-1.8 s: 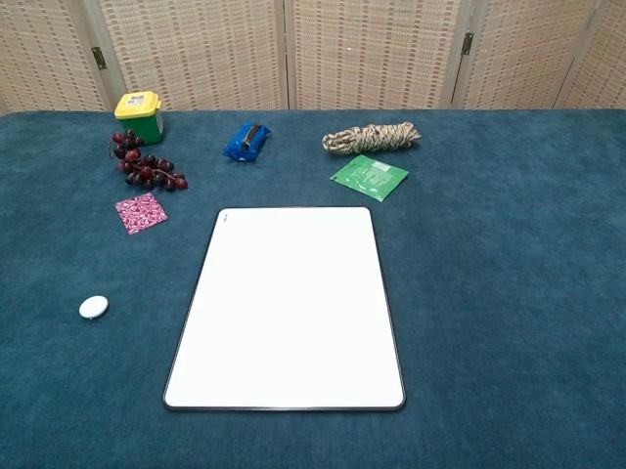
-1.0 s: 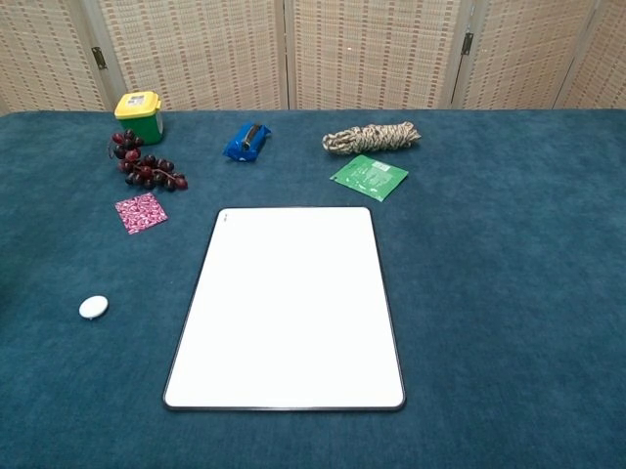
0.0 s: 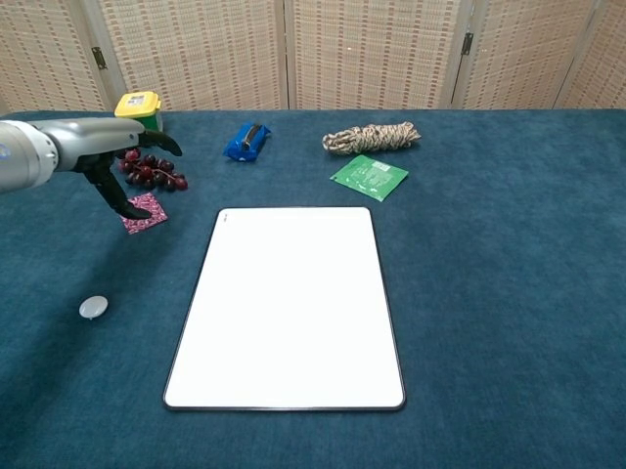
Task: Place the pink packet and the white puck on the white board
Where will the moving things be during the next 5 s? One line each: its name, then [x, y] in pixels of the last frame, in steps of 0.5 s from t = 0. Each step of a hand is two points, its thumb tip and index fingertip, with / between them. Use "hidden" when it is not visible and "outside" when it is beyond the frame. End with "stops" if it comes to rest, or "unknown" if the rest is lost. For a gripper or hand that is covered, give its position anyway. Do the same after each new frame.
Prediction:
pink patterned packet: [141, 213] [141, 213] [141, 213] [141, 213] [141, 213] [141, 213] [137, 214] [135, 215] [140, 202] [180, 200] [233, 229]
silver and black robot hand: [149, 215]/[180, 153] [129, 232]/[152, 183] [129, 233]/[155, 185] [128, 223]/[160, 188] [129, 227]/[165, 194] [128, 230]/[166, 200] [122, 231]/[157, 204] [124, 232]/[156, 206] [131, 218]/[161, 192] [168, 218]/[203, 191] [212, 244]/[257, 212]

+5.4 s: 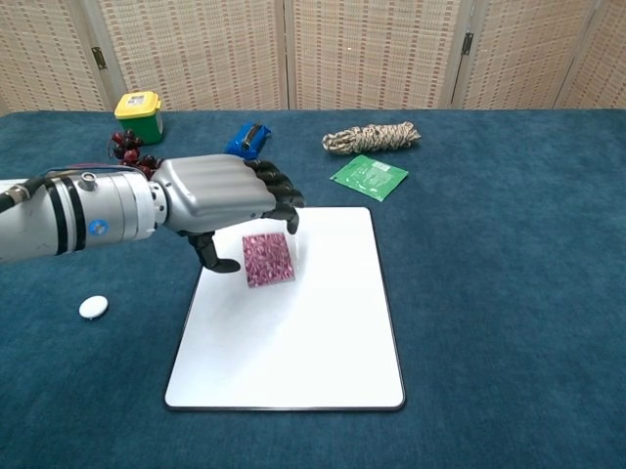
white round puck: [94, 307] [94, 307] [94, 307] [94, 307] [94, 307] [92, 308] [90, 307] [108, 288] [178, 248] [252, 242] [271, 251]
silver and black robot hand: [238, 267]/[291, 232] [196, 256]/[247, 219] [115, 275]/[164, 241] [75, 301]/[118, 268] [87, 318]/[118, 291] [79, 320]/[107, 295] [78, 320]/[103, 297] [99, 302]/[121, 278] [172, 261]/[192, 238] [245, 252]/[264, 230] [259, 252]/[282, 231]

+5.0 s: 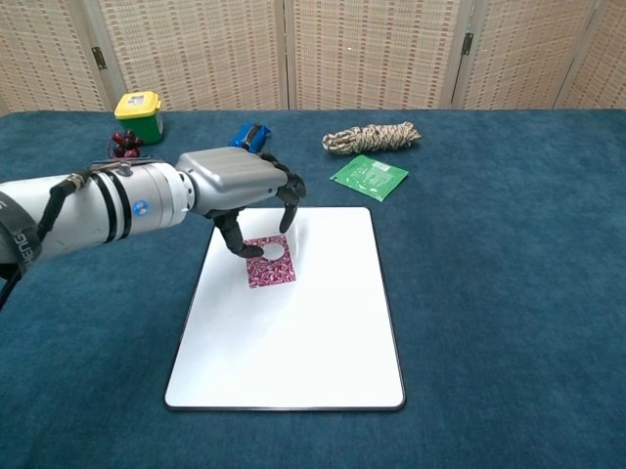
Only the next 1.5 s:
silver and black robot hand: [260, 252]/[283, 231] [223, 227]/[263, 177] [101, 196]/[130, 138] [1, 196]/[23, 131]

